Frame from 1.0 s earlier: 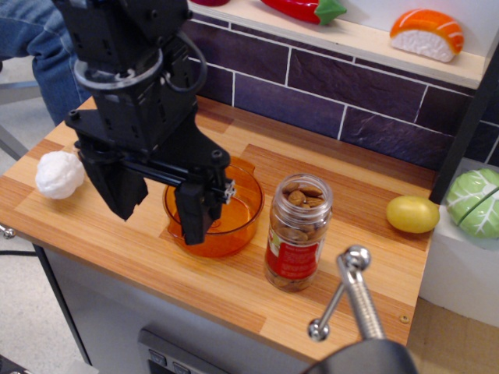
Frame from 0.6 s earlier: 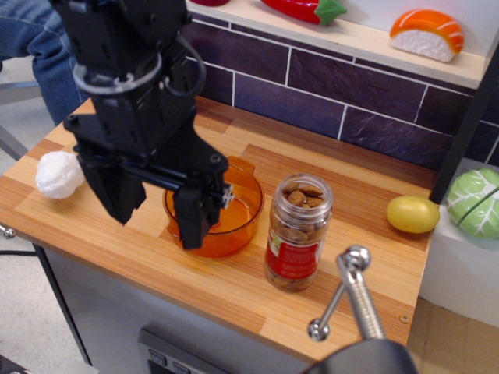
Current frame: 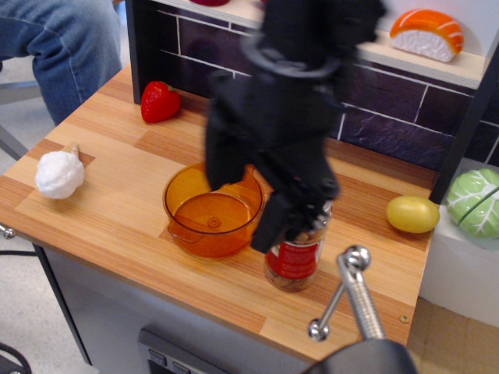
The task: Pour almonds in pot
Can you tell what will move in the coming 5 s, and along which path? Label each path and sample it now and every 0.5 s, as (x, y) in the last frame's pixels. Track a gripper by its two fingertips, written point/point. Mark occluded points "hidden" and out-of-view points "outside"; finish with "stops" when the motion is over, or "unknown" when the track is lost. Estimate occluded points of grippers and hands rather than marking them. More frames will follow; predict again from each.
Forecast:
clear almond jar with red label: (297, 234) (297, 234) (297, 234) (295, 233) (285, 228) (277, 229) (288, 226) (305, 192) (313, 159) (308, 158) (303, 158)
black robot gripper: (218, 187)/(260, 248) (298, 157)/(305, 224) (327, 181)/(320, 240) (333, 196)/(320, 246) (300, 203)/(280, 252) (282, 210)/(262, 257) (290, 207)/(275, 251) (313, 181)/(305, 218) (322, 148)/(320, 179) stops

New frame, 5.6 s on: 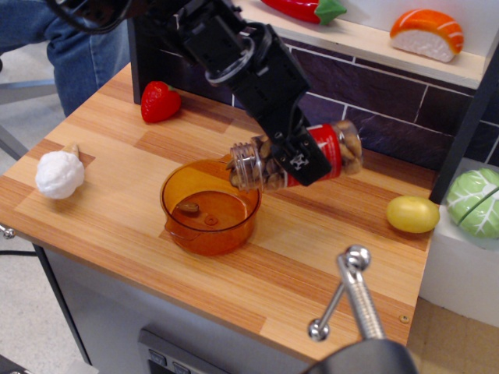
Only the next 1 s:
clear almond jar with red label: (296, 157) (284, 140) (277, 130)
black robot gripper: (317, 149)/(317, 178) (308, 130)/(310, 158) (302, 119)/(306, 146)

